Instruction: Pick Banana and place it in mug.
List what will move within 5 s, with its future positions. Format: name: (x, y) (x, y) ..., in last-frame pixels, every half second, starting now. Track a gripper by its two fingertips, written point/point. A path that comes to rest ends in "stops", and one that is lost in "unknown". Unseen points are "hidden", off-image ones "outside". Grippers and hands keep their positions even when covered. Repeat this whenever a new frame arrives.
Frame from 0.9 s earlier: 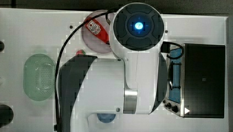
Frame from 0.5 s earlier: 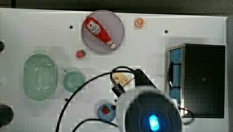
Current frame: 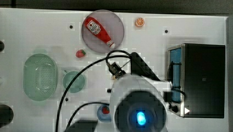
robot gripper: (120, 96)/(145, 97) (118, 86)/(139, 86) (116, 77)/(134, 77) (113, 79)/(129, 78) (116, 79)/(124, 79) (119, 78)/(127, 78) (124, 79)/(134, 79) (114, 82)/(125, 81) (82, 86)/(93, 86) (51, 91)/(62, 91) (63, 84)/(72, 85)

